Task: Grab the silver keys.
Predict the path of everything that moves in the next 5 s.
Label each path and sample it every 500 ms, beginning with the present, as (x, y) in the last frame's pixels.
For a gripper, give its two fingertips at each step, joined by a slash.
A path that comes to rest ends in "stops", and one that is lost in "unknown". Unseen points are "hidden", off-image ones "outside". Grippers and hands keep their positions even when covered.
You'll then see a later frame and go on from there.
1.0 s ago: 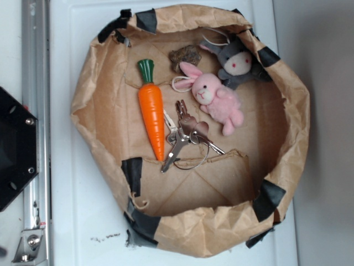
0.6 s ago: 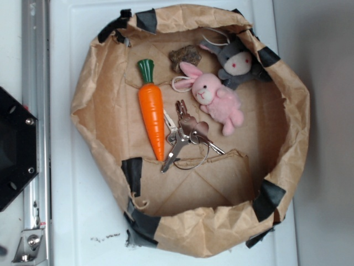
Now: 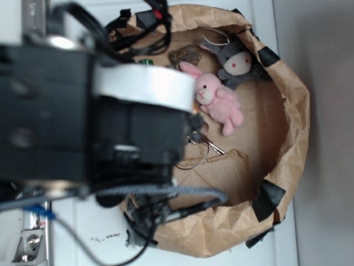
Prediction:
robot's right gripper: (130, 111)/(148, 182) (167, 120)/(172, 181) (168, 121)/(172, 182) (191, 119)/(199, 173) (190, 109)/(203, 159) (191, 137)/(200, 187) (204, 152)/(211, 193) (202, 162)/(205, 182) (200, 162)/(202, 174) (198, 114)/(204, 127) (193, 71)/(201, 85)

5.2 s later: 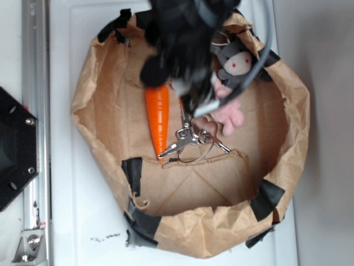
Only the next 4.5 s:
silver keys on a wire ring: (195, 134) (195, 134) (195, 134) (195, 134) (195, 134) hidden hidden hidden (189, 80) (176, 76)
robot's right gripper: (188, 81)/(196, 100) (186, 105)/(199, 152) (191, 134)/(203, 184) (198, 159)/(209, 206) (199, 163)/(209, 204) (200, 172)/(204, 192) (201, 176)/(203, 188) (199, 162)/(202, 174) (193, 71)/(203, 81) (183, 88)/(190, 102)

